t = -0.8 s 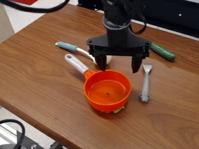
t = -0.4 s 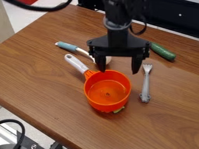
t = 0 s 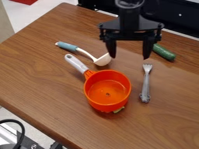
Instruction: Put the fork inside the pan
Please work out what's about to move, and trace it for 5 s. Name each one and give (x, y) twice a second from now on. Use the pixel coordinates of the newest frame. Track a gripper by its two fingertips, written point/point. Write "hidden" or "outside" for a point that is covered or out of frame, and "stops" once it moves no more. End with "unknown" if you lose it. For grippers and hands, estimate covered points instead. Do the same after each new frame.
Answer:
gray plastic fork: (146, 84) (146, 84) (146, 84) (147, 84) (152, 83) (157, 82) (161, 82) (136, 83) (111, 84) (104, 94) (103, 100)
black robot gripper: (113, 58)/(146, 59) (126, 66)/(156, 68) (133, 74)/(162, 76) (134, 83)/(161, 85) (142, 83)/(162, 84) (150, 83)/(164, 84) (158, 83)/(165, 83) (133, 83)/(141, 83) (108, 82)/(117, 83) (101, 90)/(109, 91) (99, 96)/(109, 98)

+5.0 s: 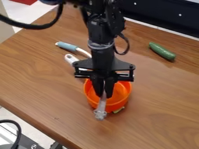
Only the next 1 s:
black robot gripper: (99, 96)/(109, 98) (98, 96)/(110, 97) (92, 89)/(118, 91)

